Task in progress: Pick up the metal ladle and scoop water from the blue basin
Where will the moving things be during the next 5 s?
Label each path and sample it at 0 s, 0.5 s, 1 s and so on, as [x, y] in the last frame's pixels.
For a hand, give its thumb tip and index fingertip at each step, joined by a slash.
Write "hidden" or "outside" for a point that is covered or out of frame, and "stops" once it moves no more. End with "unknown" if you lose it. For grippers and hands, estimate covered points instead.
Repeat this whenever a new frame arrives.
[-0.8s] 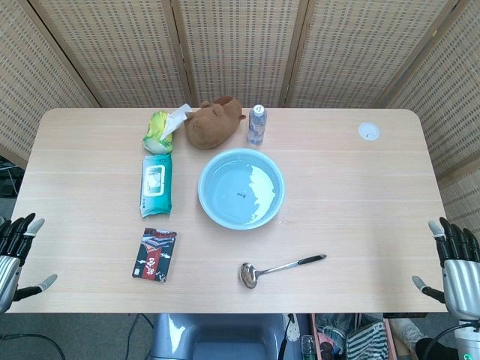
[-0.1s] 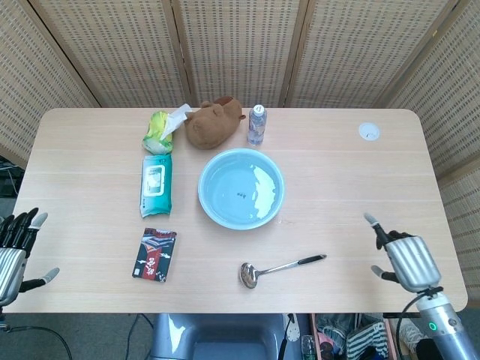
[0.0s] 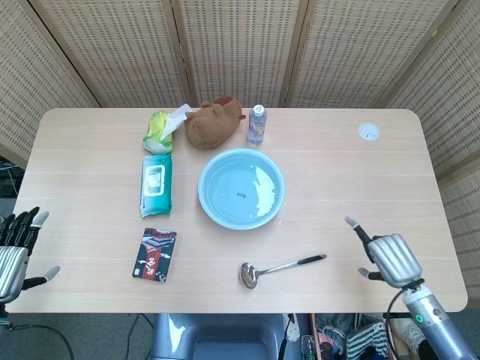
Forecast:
metal ladle with black handle: [277, 268] [277, 268] [277, 268] [277, 268] [277, 268] [278, 269] [279, 270] [274, 267] [268, 242] [268, 203] [271, 170]
left robot hand: [59, 267]/[48, 212] [62, 263]/[53, 208] [63, 260]/[53, 206] [64, 259]/[54, 205] [65, 259]/[56, 205] [65, 259]/[56, 205] [66, 260]/[57, 205] [66, 260]/[57, 205] [66, 259]/[57, 205] [65, 257]/[56, 202] [64, 255]/[54, 200]
right robot hand: [359, 269]/[347, 218] [314, 270]/[297, 246] [312, 269]/[296, 249] [309, 269]/[295, 253] [306, 269]/[295, 256] [305, 267]/[297, 258] [305, 265]/[299, 258] [300, 259]/[296, 252] [294, 235]/[288, 227] [293, 195]/[285, 190] [293, 159]/[285, 161]

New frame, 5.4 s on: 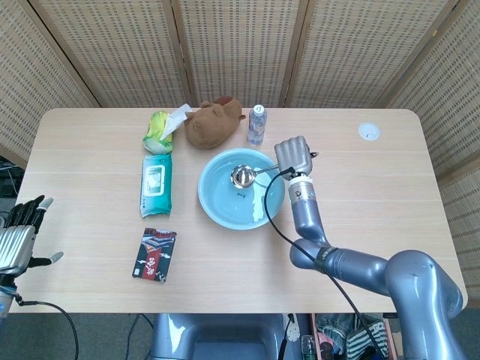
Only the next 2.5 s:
metal ladle with black handle: [271, 168] [275, 166] [278, 182] [279, 190] [275, 178] [277, 175]
right robot hand: [289, 157]/[281, 159] [288, 152]/[277, 157] [293, 168]/[282, 174] [297, 175]/[289, 178] [297, 165]/[289, 167] [299, 161]/[291, 163]

